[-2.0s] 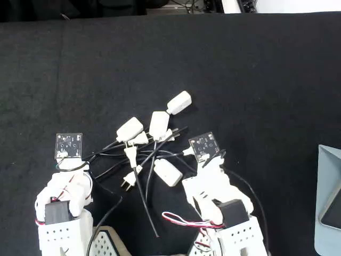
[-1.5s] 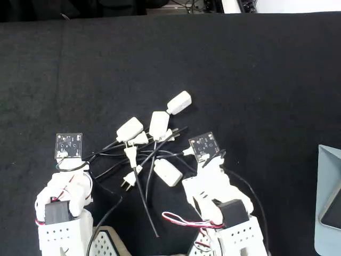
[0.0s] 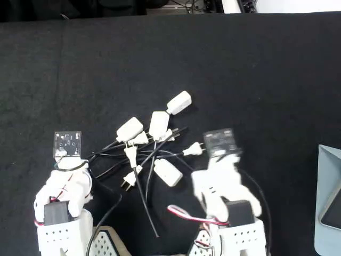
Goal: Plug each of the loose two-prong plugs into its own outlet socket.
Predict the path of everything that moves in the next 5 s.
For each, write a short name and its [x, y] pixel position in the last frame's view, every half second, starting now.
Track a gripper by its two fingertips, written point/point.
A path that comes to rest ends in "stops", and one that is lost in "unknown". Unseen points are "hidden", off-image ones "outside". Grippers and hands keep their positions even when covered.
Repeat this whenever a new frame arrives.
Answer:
right gripper: [200, 169]/[205, 167] [206, 160]/[211, 159] [210, 148]/[217, 147] [205, 145]/[214, 139] [192, 156]/[203, 144] [187, 158]/[199, 145] [186, 156]/[196, 143] [188, 154]/[196, 142] [191, 153]/[199, 141] stops

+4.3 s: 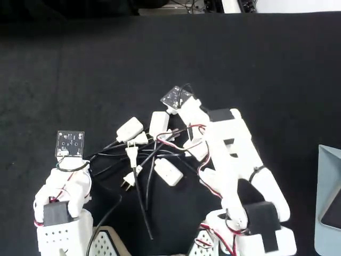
white two-prong plug with black cord: [193, 151] [193, 151] [193, 151] hidden [190, 149] [191, 150] hidden [193, 153] [193, 153] [192, 148] [195, 142]
right gripper: [192, 153]/[201, 140] [191, 154]/[201, 141] [189, 156]/[200, 143] [187, 158]/[198, 146] [187, 156]/[196, 144] [189, 156]/[197, 145] [191, 155]/[199, 144] [193, 154]/[202, 141] [191, 158]/[200, 145] [190, 154]/[196, 143] [194, 147]/[199, 138]

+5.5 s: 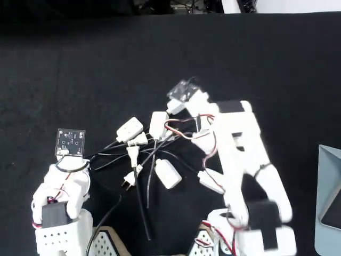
white two-prong plug with black cord: [201, 136] [203, 121] [186, 115] [150, 132] [139, 150] [142, 139] [145, 123] [139, 114] [142, 114] [138, 115] [137, 116]
left gripper: [77, 161]/[83, 161] [71, 147]/[78, 147] [68, 133]/[90, 133] [74, 123]/[108, 122] [89, 113]/[119, 111] [74, 121]/[103, 115] [56, 133]/[84, 124] [53, 140]/[79, 132] stops
right gripper: [199, 141]/[205, 132] [201, 126]/[209, 120] [183, 120]/[192, 115] [147, 137]/[156, 131] [136, 154]/[145, 148] [139, 143]/[148, 138] [141, 127]/[150, 122] [135, 118]/[144, 114] [137, 117]/[147, 113] [134, 118]/[144, 114] [133, 119]/[142, 115]

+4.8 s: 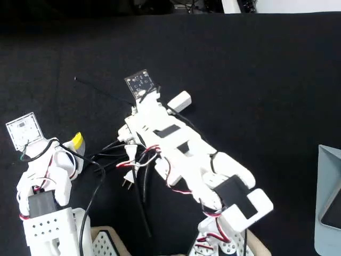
white two-prong plug with black cord: [136, 115] [138, 118] [142, 123] hidden [141, 131] [138, 127] [135, 123] [133, 122] [132, 123] hidden hidden
white outlet socket with black cord: [131, 131] [131, 132] [131, 133] [130, 130] [129, 129] [129, 129] [129, 130] [128, 131] [123, 132] stops
right gripper: [132, 118]/[142, 115] [134, 121]/[144, 117] [139, 128]/[148, 123] [141, 134]/[149, 129] [139, 135]/[147, 129] [135, 131]/[143, 124] [132, 127]/[140, 121] [131, 126]/[139, 120] [129, 127]/[138, 121] stops

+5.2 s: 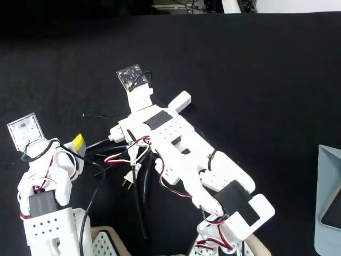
white outlet socket with black cord: [123, 132] [121, 132] [123, 134] [123, 134] [135, 114] [149, 90] [153, 79] stops
white two-prong plug with black cord: [132, 175] [132, 175] [132, 175] [132, 175] [132, 175] [132, 175] [132, 175] [132, 175] [132, 175] [142, 168] [167, 153]
white outlet socket with black cord: hidden hidden hidden hidden hidden [158, 121] [158, 121] [158, 121] [156, 120] [150, 118] [145, 118]
right gripper: [128, 128]/[136, 122] [126, 126]/[135, 119] [128, 127]/[137, 121] [128, 128]/[136, 121] [137, 107]/[146, 101] [149, 82]/[159, 77] [154, 86]/[170, 82] [154, 127]/[170, 122] [148, 145]/[160, 140] [156, 138]/[164, 135] [179, 127]/[185, 126]

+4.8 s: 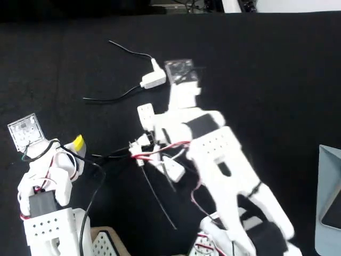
white two-prong plug with black cord: [155, 157] [180, 148] [181, 146] [180, 147] [180, 147] [203, 139] [213, 144] [214, 145] [210, 144] [206, 146] [201, 150]
right gripper: [164, 128]/[170, 126] [193, 128]/[200, 126] [193, 131]/[203, 129] [178, 144]/[192, 142] [175, 148]/[187, 146] [198, 139]/[209, 138] [208, 142]/[219, 142] [210, 143]/[220, 143] [205, 144]/[216, 143] [201, 146]/[212, 145] [196, 149]/[207, 148]

